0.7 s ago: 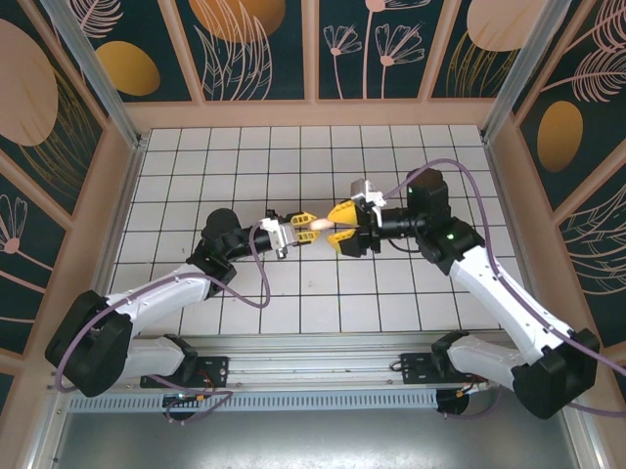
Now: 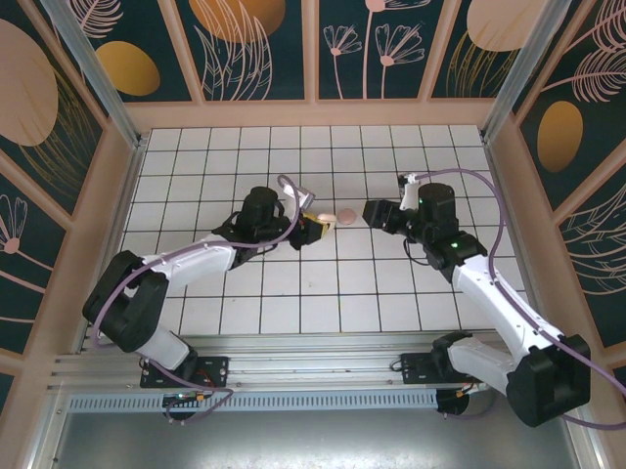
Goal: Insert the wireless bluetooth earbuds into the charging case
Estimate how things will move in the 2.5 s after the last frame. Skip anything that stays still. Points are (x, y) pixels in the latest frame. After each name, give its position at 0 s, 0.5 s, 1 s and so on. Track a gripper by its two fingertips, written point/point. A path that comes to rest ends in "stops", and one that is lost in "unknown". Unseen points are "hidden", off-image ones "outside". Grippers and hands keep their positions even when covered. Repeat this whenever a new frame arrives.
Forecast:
pale pink earbud charging case: (326, 221) (314, 251) stops
robot's left gripper: (321, 223)/(325, 227) (312, 255)/(319, 257) (287, 238)/(313, 242) (194, 199)/(230, 193) (158, 226)/(193, 213) (158, 221)/(193, 212)
robot's right gripper: (365, 206)/(381, 208) (367, 209)/(382, 212) (378, 204)/(407, 210) (421, 215)/(454, 221) (412, 217)/(445, 217) (414, 216)/(445, 216)

